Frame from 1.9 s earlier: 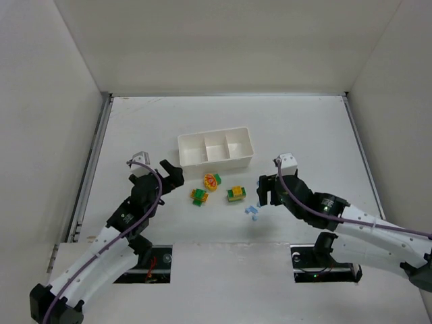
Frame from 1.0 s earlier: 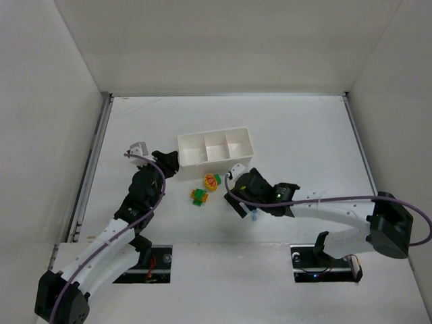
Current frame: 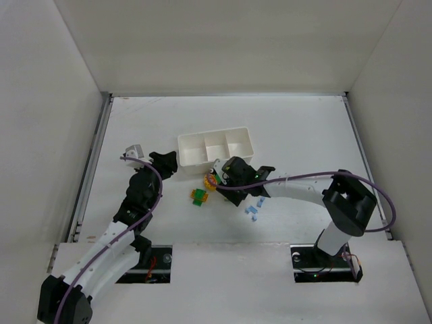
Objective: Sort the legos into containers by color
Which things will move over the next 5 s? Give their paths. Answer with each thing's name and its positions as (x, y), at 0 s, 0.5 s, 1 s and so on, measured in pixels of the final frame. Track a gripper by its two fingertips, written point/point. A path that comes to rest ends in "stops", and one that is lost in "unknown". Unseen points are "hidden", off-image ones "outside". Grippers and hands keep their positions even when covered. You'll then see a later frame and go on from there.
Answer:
green rounded lego brick: hidden hidden hidden (227, 178) (216, 158) (210, 146) (209, 141) (208, 140) (206, 141) (197, 142) (195, 142)
yellow sloped lego brick: hidden hidden hidden (230, 177) (222, 158) (217, 147) (216, 142) (215, 142) (213, 143) (219, 145) (220, 152)
green flat lego plate: hidden (232, 194) (232, 191) (232, 175) (226, 157) (222, 146) (220, 141) (220, 141) (218, 143) (224, 146) (225, 152)
robot's left gripper: (163, 155)/(173, 151) (164, 156)/(174, 152) (165, 156)/(175, 152) (169, 157)/(179, 153) (192, 153)/(202, 149) (201, 148)/(207, 144) (199, 144)/(204, 140) (202, 145)/(207, 141) (204, 144)/(207, 142) (191, 144)/(195, 141) (192, 145)/(198, 142)
robot's right gripper: (231, 199)/(238, 189) (230, 200)/(237, 191) (229, 194)/(235, 187) (230, 179)/(236, 174) (224, 153)/(228, 152) (214, 144)/(215, 145) (214, 140)/(214, 143) (214, 140)/(214, 143) (211, 142)/(211, 145) (220, 144)/(220, 147) (219, 152)/(221, 154)

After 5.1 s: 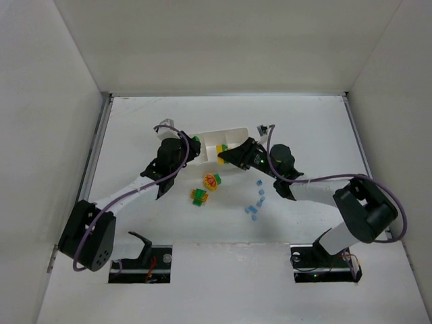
green rounded lego brick: (196, 142) (195, 146) (198, 156) hidden hidden (198, 156) stops
yellow sloped lego brick: (220, 154) (218, 159) (218, 161) (215, 162) (213, 161) (213, 161) (212, 162) (211, 162) (211, 161) (211, 164) (211, 165)
green flat lego plate: (225, 154) (223, 159) (223, 160) (220, 161) (218, 160) (217, 160) (216, 160) (216, 160) (215, 160) (216, 162) (217, 163)
small yellow lego brick: (228, 153) (226, 158) (226, 159) (224, 160) (221, 159) (221, 159) hidden hidden (219, 158) (219, 161) (220, 162)
robot's left gripper: (192, 145)/(198, 142) (189, 145)/(197, 142) (187, 142)/(196, 138) (201, 155)/(210, 149) (204, 153)/(210, 147) (205, 156)/(209, 151) (208, 158)/(212, 154) (209, 155)/(212, 152) (208, 154)/(211, 151) (208, 157)/(210, 154) (209, 159)/(212, 155)
robot's right gripper: (219, 154)/(221, 156) (217, 160)/(221, 161) (217, 161)/(221, 161) (214, 161)/(217, 162) (213, 160)/(214, 161) (212, 160)/(212, 162) (210, 160)/(210, 162) (210, 161)/(209, 163) (212, 161)/(211, 166) (215, 160)/(215, 163) (215, 161)/(215, 164)

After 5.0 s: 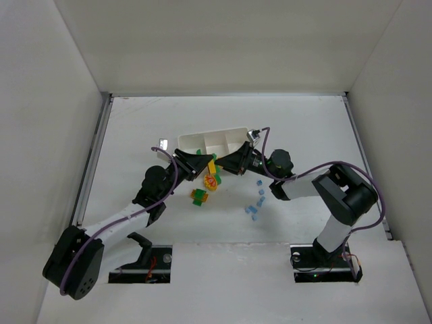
yellow sloped lego brick: (211, 165) (210, 166) (208, 159) (214, 145) (217, 148) (218, 156) stops
green flat lego plate: (217, 163) (220, 162) (229, 158) (234, 161) (234, 162) (228, 165) (221, 169) (221, 170) (219, 171) (218, 171) (215, 170)
small yellow lego brick: (220, 162) (224, 160) (233, 157) (237, 160) (237, 162) (233, 163) hidden hidden hidden (222, 168) (224, 165)
robot's left gripper: (209, 159)/(212, 155) (210, 160)/(212, 157) (203, 158)/(206, 155) (209, 139)/(214, 136) (211, 139)/(219, 136) (212, 144)/(222, 141) (213, 159)/(222, 158) (215, 161)/(223, 161) (219, 160)/(222, 159) stops
robot's right gripper: (215, 161)/(215, 164) (218, 162)/(218, 164) (228, 155)/(228, 157) (234, 158)/(235, 159) (234, 160)/(236, 161) (225, 163)/(228, 163) (220, 167)/(225, 166) stops

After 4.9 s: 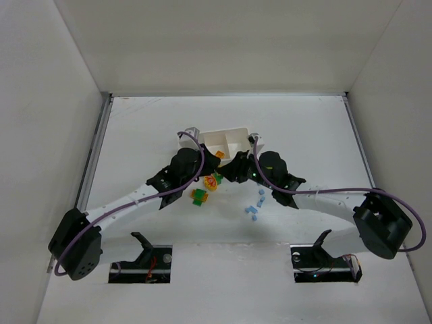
green flat lego plate: (218, 171) (207, 169) (195, 154) (190, 159) stops
small yellow lego brick: (221, 168) (232, 159) (230, 162) (221, 154) hidden hidden (221, 145) stops
green square lego brick: (197, 202) (197, 202) (197, 202) (197, 202) (197, 202) (197, 202) (197, 202) (197, 201) (194, 198) (195, 193) (203, 171)
yellow black-striped lego brick: (199, 196) (199, 196) (199, 196) (199, 196) (199, 196) (199, 196) (199, 196) (199, 196) (198, 194) (199, 190) (209, 167)
green square lego brick: (200, 193) (200, 193) (200, 193) (200, 193) (200, 193) (200, 193) (200, 193) hidden hidden hidden (213, 166)
robot's left gripper: (216, 159)/(219, 159) (203, 156)/(207, 155) (185, 140)/(189, 139) (181, 139)/(190, 136) (175, 163)/(184, 160) (171, 170)/(179, 167) (169, 170)/(178, 167) (168, 171)/(176, 167) (166, 170)/(174, 166) (166, 172)/(176, 169) (186, 163)/(196, 161)
robot's right gripper: (217, 169)/(222, 168) (229, 159)/(233, 158) (227, 163)/(232, 162) (219, 154)/(225, 153) (213, 147)/(222, 147) (212, 165)/(216, 164) (198, 201)/(210, 191) (194, 201)/(206, 190) (196, 197)/(202, 191) (198, 193)/(204, 188) (209, 171)/(216, 167)

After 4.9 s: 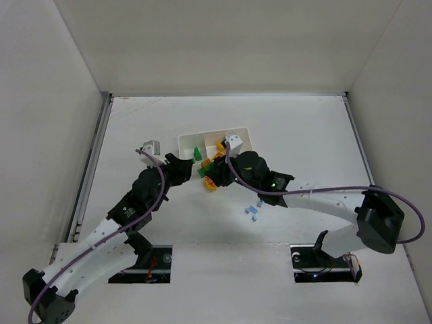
green square lego brick: (202, 172) (211, 168) (214, 166) (215, 160) (199, 149) hidden hidden hidden hidden hidden hidden
yellow black-striped lego brick: (208, 167) (217, 164) (220, 163) (227, 160) (233, 157) (229, 162) hidden hidden hidden hidden hidden
green square lego brick: (211, 166) (222, 163) (226, 162) (233, 159) (238, 157) (235, 161) (230, 164) stops
robot's left gripper: (181, 162)/(191, 160) (199, 164)/(209, 164) (210, 164)/(217, 164) (215, 161)/(219, 161) (193, 150)/(197, 149) (186, 147)/(195, 144) (211, 155)/(222, 154) (218, 160)/(228, 159) (219, 160)/(229, 159) (214, 160)/(224, 157) (217, 161)/(225, 158)
robot's right gripper: (206, 172)/(213, 168) (217, 169)/(223, 166) (219, 167)/(225, 164) (224, 165)/(229, 163) (231, 161)/(236, 159) (228, 165)/(233, 164) (222, 169)/(228, 167) stops

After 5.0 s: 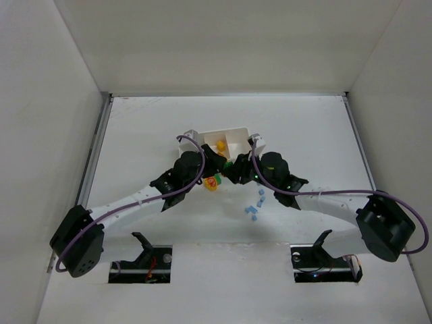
yellow black-striped lego brick: hidden hidden hidden (222, 173) (221, 176) (220, 176) (219, 176) (223, 167) (228, 158) (227, 152) (223, 152)
green square lego brick: (228, 165) (228, 165) (227, 165) (226, 166) (224, 170) (223, 170) (223, 170) (229, 164) (233, 157) (233, 151) (229, 151)
robot's left gripper: (217, 161)/(225, 158) (220, 160)/(224, 159) (218, 159)/(222, 158) (218, 160)/(222, 159) (218, 162)/(222, 162) (217, 163)/(221, 162) (215, 162)/(221, 161) (209, 162)/(219, 161) (217, 169)/(230, 167) (210, 155)/(216, 147) (217, 157)/(221, 150)
robot's right gripper: (222, 170)/(227, 168) (221, 171)/(227, 169) (218, 170)/(227, 166) (221, 169)/(226, 167) (221, 168)/(228, 165) (220, 170)/(227, 167) (220, 171)/(225, 169) (225, 164)/(230, 163) (230, 158)/(234, 158) (231, 149)/(233, 151) (227, 149)/(228, 152)

